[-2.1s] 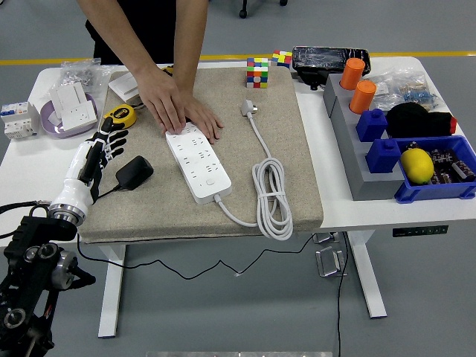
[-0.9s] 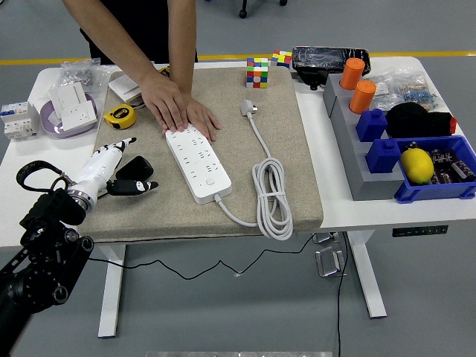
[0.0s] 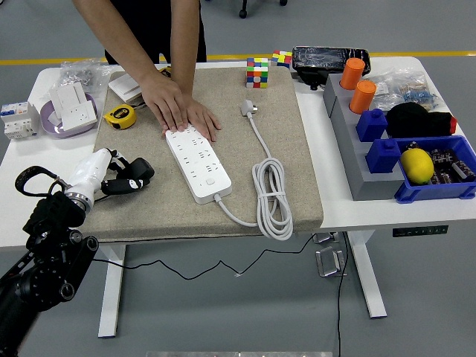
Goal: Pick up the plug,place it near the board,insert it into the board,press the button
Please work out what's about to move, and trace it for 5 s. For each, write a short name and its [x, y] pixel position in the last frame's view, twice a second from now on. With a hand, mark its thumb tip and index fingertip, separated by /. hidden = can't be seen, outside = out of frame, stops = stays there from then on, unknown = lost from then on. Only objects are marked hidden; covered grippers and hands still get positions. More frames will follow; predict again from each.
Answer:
black power adapter plug: [136, 173] [137, 169] [164, 141] [176, 145] [175, 155] [174, 157] stops
white and black robot hand: [148, 181]/[129, 165] [150, 174]/[128, 163] [176, 150]/[157, 133] [187, 155]/[170, 136] [186, 164]/[169, 145] [184, 166]/[168, 148] stops

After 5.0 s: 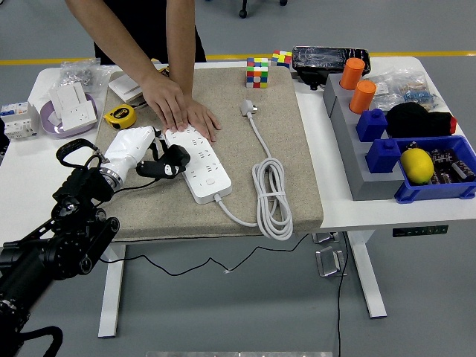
white and black robot hand: [184, 168]/[167, 151] [182, 168]/[170, 150] [183, 172]/[173, 150] [196, 164]/[181, 120] [177, 114]/[151, 89] [161, 147]/[158, 145] [182, 161]/[171, 154] [194, 161]/[179, 150] [207, 158]/[193, 146] [225, 165]/[210, 150] [240, 168]/[225, 150]

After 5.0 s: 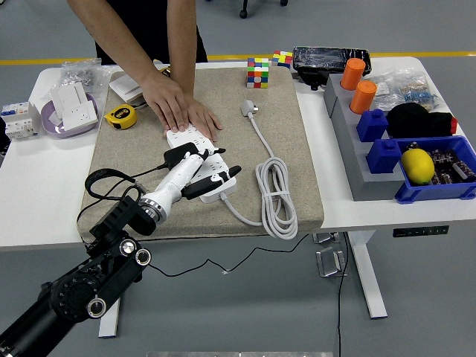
white and black robot hand: [240, 168]/[225, 150] [267, 167]/[255, 139] [254, 206]/[260, 170] [220, 200]/[230, 178] [208, 199]/[218, 181] [207, 201]/[217, 184] [206, 199]/[216, 183] [205, 196]/[215, 182] [205, 196]/[214, 182] [205, 182]/[214, 167] [203, 139]/[209, 123]
human hand on the left: [181, 111]/[187, 126] [181, 111]/[187, 126] [181, 111]/[187, 126] [181, 111]/[187, 126] [181, 111]/[187, 126] [181, 111]/[187, 126] [181, 111]/[187, 126] [181, 111]/[187, 126] [181, 111]/[186, 126] [169, 89]/[178, 101] [134, 29]/[152, 32]

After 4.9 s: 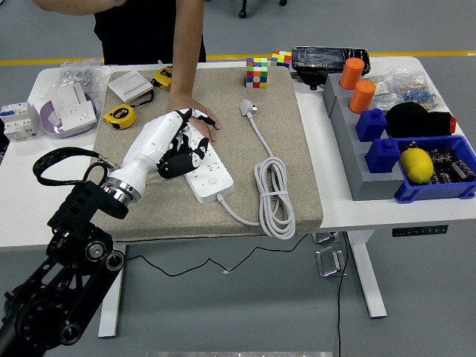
white and black robot hand: [206, 140]/[214, 123] [189, 135]/[186, 120] [57, 78]/[93, 69] [0, 82]/[1, 65] [0, 86]/[0, 71] [0, 120]/[38, 91] [157, 169]/[146, 141] [180, 200]/[189, 168] [194, 213]/[205, 179] [197, 211]/[208, 178] [201, 212]/[213, 178]
human hand on the left: [123, 0]/[141, 0] [181, 147]/[196, 162] [183, 146]/[197, 161] [181, 145]/[196, 158] [181, 145]/[196, 158] [180, 145]/[195, 162] [184, 104]/[195, 119] [182, 109]/[189, 123] stops

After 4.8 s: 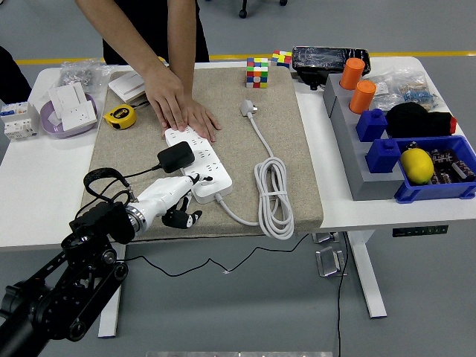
white and black robot hand: [201, 213]/[212, 178] [202, 212]/[214, 178] [203, 211]/[215, 178] [200, 213]/[211, 181] [199, 215]/[211, 181] [199, 185]/[208, 151] [200, 143]/[200, 105] [204, 130]/[183, 91] [198, 154]/[177, 107] [193, 171]/[177, 128] [188, 171]/[173, 140]

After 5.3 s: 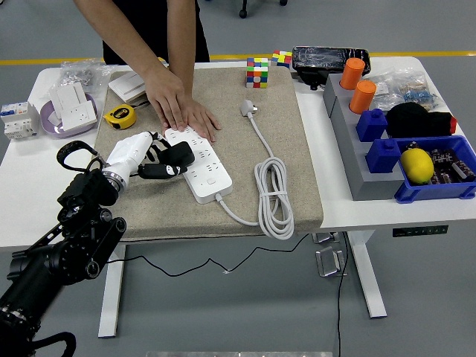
black power adapter plug: [176, 157] [178, 158] [175, 154] [156, 147] [139, 158] [137, 161] [137, 163] [134, 164] stops
white and black robot hand: [186, 169]/[170, 147] [184, 168]/[164, 152] [180, 163]/[161, 147] [164, 158]/[142, 144] [148, 169]/[125, 155] [146, 172]/[122, 158] [145, 173]/[124, 158] [140, 173]/[123, 149] [140, 156]/[115, 121] [125, 115]/[94, 86] [94, 83]/[68, 64]
human hand on the left: [181, 110]/[187, 125] [181, 110]/[187, 125] [181, 110]/[186, 125] [181, 110]/[187, 125] [181, 110]/[187, 125] [181, 110]/[187, 125] [181, 110]/[187, 125] [181, 110]/[187, 125] [176, 88]/[181, 104] [143, 41]/[146, 54] [103, 20]/[105, 28]

